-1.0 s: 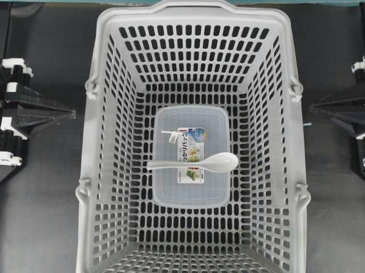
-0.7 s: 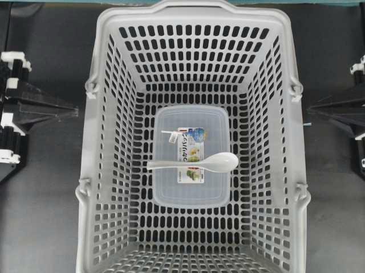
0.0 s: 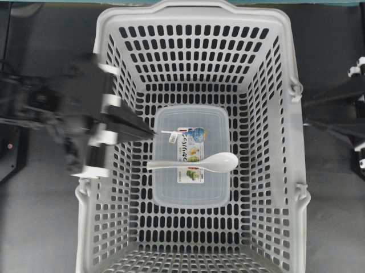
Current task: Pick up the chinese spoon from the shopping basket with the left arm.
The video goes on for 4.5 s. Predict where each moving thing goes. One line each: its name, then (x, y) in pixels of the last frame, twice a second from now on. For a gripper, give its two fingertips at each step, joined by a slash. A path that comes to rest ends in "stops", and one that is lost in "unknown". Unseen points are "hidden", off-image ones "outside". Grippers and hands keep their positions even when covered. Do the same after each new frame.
white chinese spoon: (195, 163) (195, 163) (195, 163) (195, 166) (196, 169) (195, 156) (198, 150) stops
robot's left gripper: (157, 135)/(157, 139) (186, 138)/(183, 166) (191, 146)/(190, 185) (195, 152)/(194, 188) (195, 165)/(195, 174) (199, 148)/(199, 159) (202, 141)/(203, 153) stops
robot's right gripper: (311, 128)/(309, 96) (310, 137)/(307, 91) (309, 138)/(307, 92) (309, 138)/(306, 92) (309, 138)/(307, 92) (309, 138)/(307, 93) (309, 139)/(306, 95) (312, 138)/(309, 94) stops

